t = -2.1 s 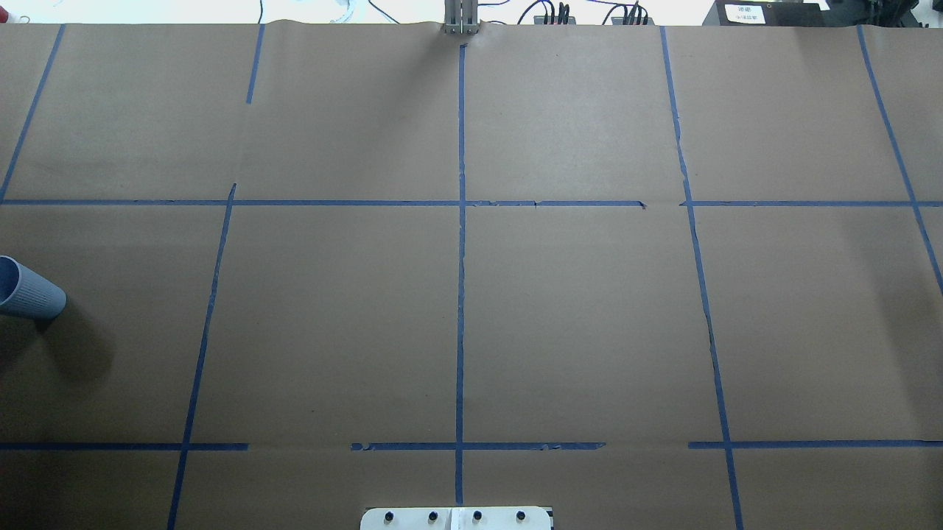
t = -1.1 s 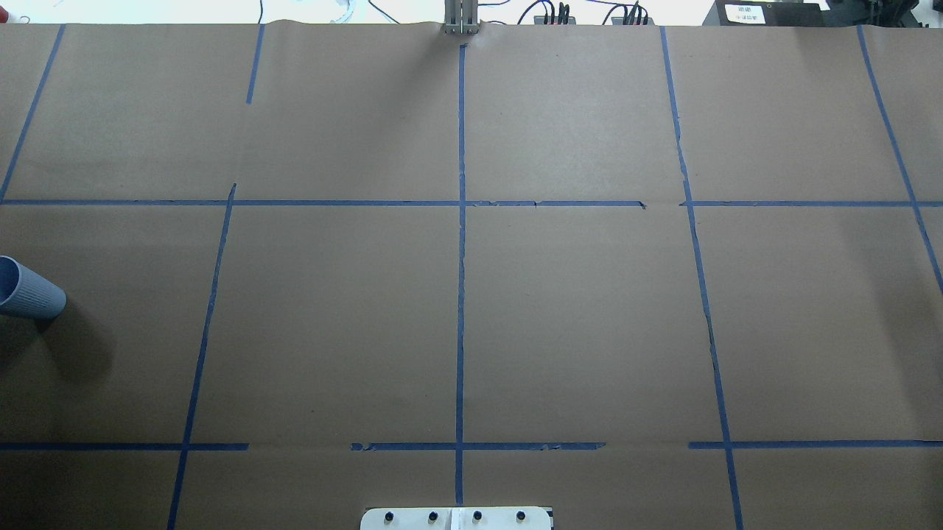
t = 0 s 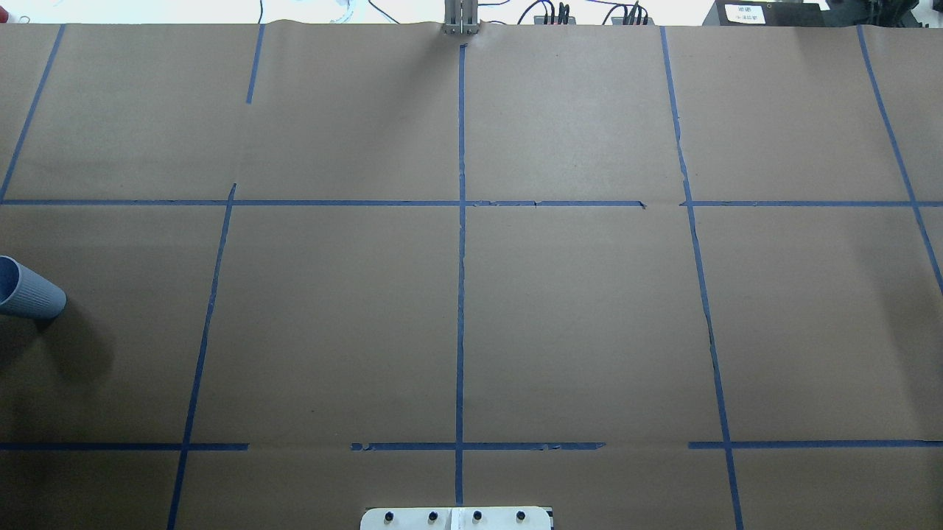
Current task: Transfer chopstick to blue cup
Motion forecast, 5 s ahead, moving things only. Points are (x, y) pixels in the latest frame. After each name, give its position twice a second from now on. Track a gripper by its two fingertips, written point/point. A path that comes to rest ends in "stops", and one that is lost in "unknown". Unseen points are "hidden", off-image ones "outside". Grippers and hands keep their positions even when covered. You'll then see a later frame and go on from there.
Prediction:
blue cup: (26, 289) (26, 289) (26, 289) (56, 287) (217, 278) (378, 270) (442, 268) (454, 271) (459, 275) stops
robot's left gripper: outside outside outside outside (159, 246)/(162, 245) (367, 278)/(369, 277) (427, 274)/(429, 273) (430, 281)/(433, 280) (435, 284)/(438, 283) (434, 288)/(457, 280) (390, 257)/(439, 236)

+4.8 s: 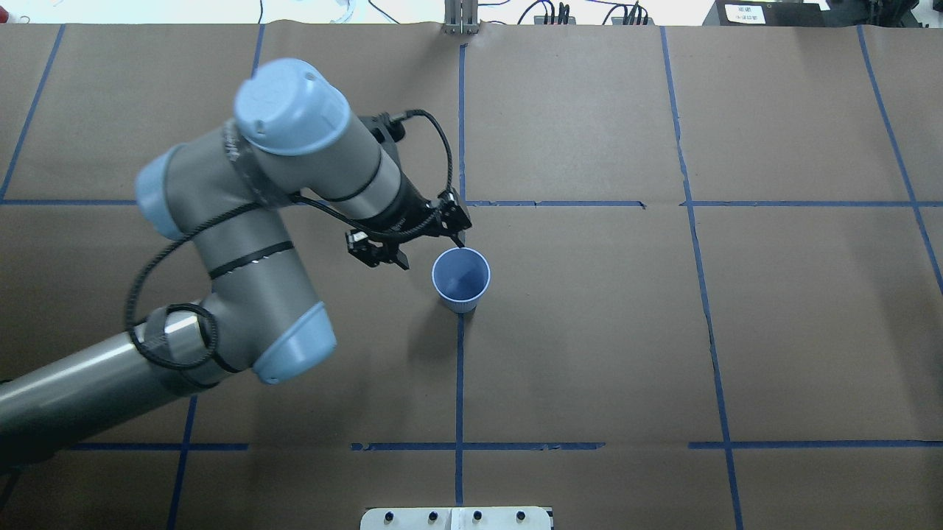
pink chopstick: hidden hidden hidden hidden hidden hidden hidden hidden hidden (931, 135) (827, 149)
robot's left gripper: (410, 265)/(458, 246) (378, 257)/(430, 235) (376, 258)/(429, 235) (376, 259)/(429, 236) (375, 259)/(429, 236) (369, 261)/(422, 239) (369, 262)/(421, 240) (367, 264)/(420, 242) (363, 263)/(416, 240) (339, 255)/(394, 230) (280, 226)/(334, 202)
robot's right gripper: outside outside outside outside outside outside outside outside outside outside (797, 162)/(802, 162)

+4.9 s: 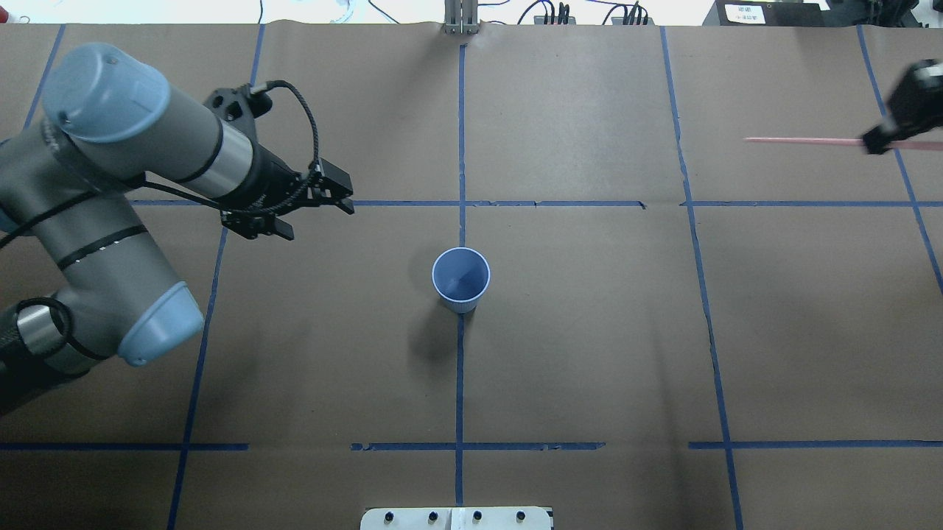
pink chopstick: (850, 143) (683, 185) (571, 222) (482, 253) (466, 260) (461, 269) (461, 279) (463, 290) (466, 300) stops
robot's left gripper: (287, 230)/(341, 205) (229, 217)/(284, 194) (215, 216)/(269, 195) (215, 216)/(269, 195) (216, 218)/(271, 197) (217, 218)/(272, 197) (217, 219)/(272, 198) (188, 225)/(243, 208) (82, 209)/(140, 203) outside/(0, 170) outside
robot's right gripper: (829, 155)/(834, 155) (609, 207)/(615, 210) (510, 237)/(515, 240) (482, 250)/(487, 254) (461, 258)/(466, 261) (457, 263)/(462, 266) (445, 252)/(474, 270) (508, 195)/(562, 232) (667, 185)/(720, 207) (859, 191)/(916, 190) outside

